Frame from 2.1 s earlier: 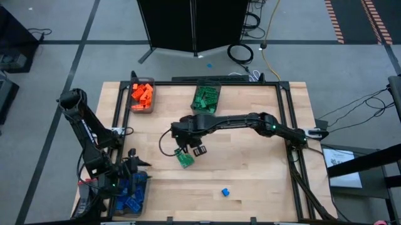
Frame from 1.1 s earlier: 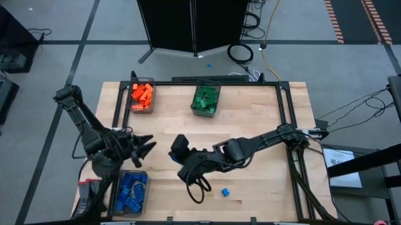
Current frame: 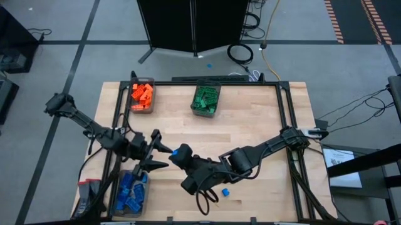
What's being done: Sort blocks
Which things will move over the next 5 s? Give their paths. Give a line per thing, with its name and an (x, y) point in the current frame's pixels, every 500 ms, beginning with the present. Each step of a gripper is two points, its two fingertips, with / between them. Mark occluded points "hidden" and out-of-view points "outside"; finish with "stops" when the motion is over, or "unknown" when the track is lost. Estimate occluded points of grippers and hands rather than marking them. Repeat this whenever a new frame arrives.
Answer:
small blue block: (175, 153) (170, 153) (170, 152) (168, 151) (167, 151) (165, 159) (155, 175) hidden hidden hidden hidden
robot's left gripper: (175, 153)/(170, 165) (176, 153)/(171, 165) (175, 151)/(169, 164) (175, 151)/(169, 164) (174, 153)/(170, 162) (176, 156)/(174, 163) (151, 179)/(150, 184) (129, 185)/(130, 190) (129, 192)/(128, 202) stops
robot's right gripper: (172, 159)/(169, 156) (167, 159)/(164, 156) (167, 160)/(164, 156) (166, 156)/(163, 154) (165, 156)/(162, 153) (174, 158)/(168, 148) (195, 162)/(192, 151) (194, 159)/(191, 146) (193, 164)/(188, 153) (187, 167)/(182, 157) (190, 171)/(185, 161)

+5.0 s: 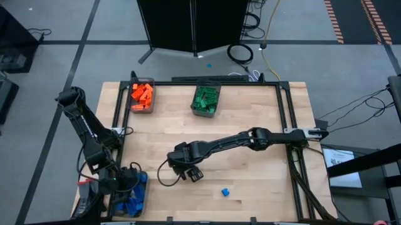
long green block: hidden hidden hidden hidden hidden hidden hidden hidden (177, 137) (184, 133) (185, 140)
robot's left gripper: (130, 192)/(130, 202) (133, 190)/(132, 200) (135, 189)/(134, 199) (136, 188)/(135, 198) (138, 186)/(137, 196) (139, 185)/(138, 196) (140, 185)/(139, 195) (146, 176)/(145, 186) (153, 138)/(158, 150) (160, 127)/(167, 135) (182, 142)/(180, 156)
robot's right gripper: (190, 171)/(185, 161) (196, 169)/(192, 159) (201, 161)/(197, 152) (206, 159)/(200, 150) (208, 156)/(199, 151) (210, 157)/(200, 153) (206, 155)/(198, 150) (199, 154)/(196, 150) (176, 141)/(174, 135) (183, 138)/(181, 132) (186, 144)/(184, 138)

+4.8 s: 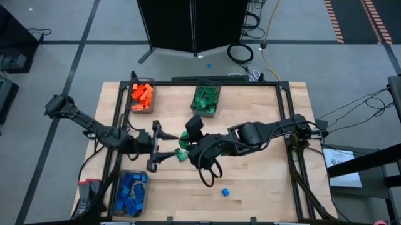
long green block: (184, 140) (187, 141) (184, 139) (182, 138) (180, 137) (178, 136) (185, 114) (197, 86) (200, 90) (203, 95) (204, 96)
robot's left gripper: (179, 139)/(178, 153) (184, 135)/(184, 149) (183, 127)/(185, 141) (181, 127)/(183, 142) (184, 126)/(185, 140) (184, 127)/(186, 135) (187, 109)/(190, 116) (196, 85)/(198, 89) (203, 89)/(205, 94) (199, 96)/(201, 106) (172, 138)/(168, 149)
robot's right gripper: (183, 144)/(181, 138) (185, 146)/(183, 140) (181, 145)/(180, 138) (179, 142)/(178, 135) (176, 142)/(174, 136) (176, 141)/(174, 134) (193, 137)/(191, 121) (219, 129)/(219, 113) (223, 132)/(223, 117) (224, 139)/(225, 124) (210, 163)/(206, 150)

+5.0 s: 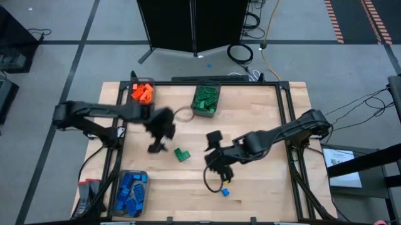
long green block: (184, 156) (184, 156) (184, 156) (184, 156) (183, 155) (190, 146) (202, 135) (200, 137) (197, 139) stops
robot's left gripper: (172, 138)/(168, 149) (160, 156)/(156, 168) (160, 161)/(156, 174) (160, 161)/(156, 174) (163, 153)/(161, 166) (173, 133)/(174, 147) (182, 132)/(182, 148) (192, 130)/(192, 146) (194, 128)/(195, 144) (194, 128)/(195, 145) (194, 133)/(195, 145)
robot's right gripper: (210, 163)/(206, 150) (184, 161)/(181, 149) (183, 161)/(181, 150) (185, 159)/(183, 149) (185, 159)/(184, 154) (188, 149)/(187, 143) (205, 141)/(205, 134) (199, 139)/(200, 133) (197, 141)/(197, 135) stops

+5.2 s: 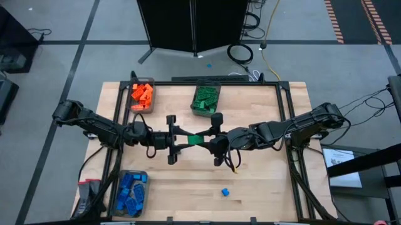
long green block: (195, 139) (196, 124) (196, 116) (197, 107) (197, 103) stops
small green block: (177, 151) hidden hidden (177, 151) (177, 151) (177, 151) (177, 151) hidden hidden (184, 147) (191, 141)
robot's left gripper: (194, 136)/(194, 144) (194, 117)/(196, 123) (191, 89)/(194, 93) (201, 88)/(204, 94) (197, 103)/(197, 116) (179, 137)/(175, 150) (178, 141)/(176, 154) (178, 142)/(177, 154) (181, 144)/(180, 152) (188, 146)/(188, 150) (194, 140)/(193, 144)
robot's right gripper: (196, 141)/(195, 135) (203, 137)/(205, 123) (207, 136)/(209, 122) (209, 138)/(211, 124) (212, 150)/(213, 136) (214, 175)/(213, 162) (211, 177)/(211, 165) (211, 177)/(211, 165) (211, 176)/(211, 163) (201, 168)/(199, 156) (192, 153)/(192, 143)

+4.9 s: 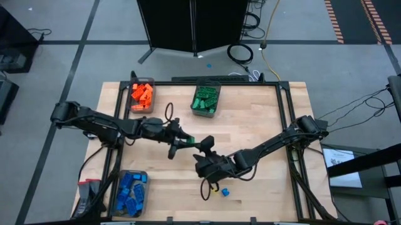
small green block: (190, 141) (191, 143) (192, 143) hidden hidden hidden hidden hidden (211, 111) stops
robot's left gripper: (194, 140)/(194, 144) (196, 140)/(194, 145) (196, 140)/(194, 145) (196, 137)/(195, 143) (188, 125)/(187, 134) (176, 125)/(175, 134) (174, 130)/(173, 138) (174, 132)/(172, 141) stops
robot's right gripper: (193, 154)/(193, 144) (189, 146)/(190, 137) (187, 142)/(188, 135) (188, 139)/(189, 135) (198, 125)/(199, 121) (202, 101)/(204, 95) (203, 104)/(207, 95) (210, 120)/(212, 109) (223, 174)/(226, 161) (225, 193)/(231, 181) (222, 198)/(228, 188)

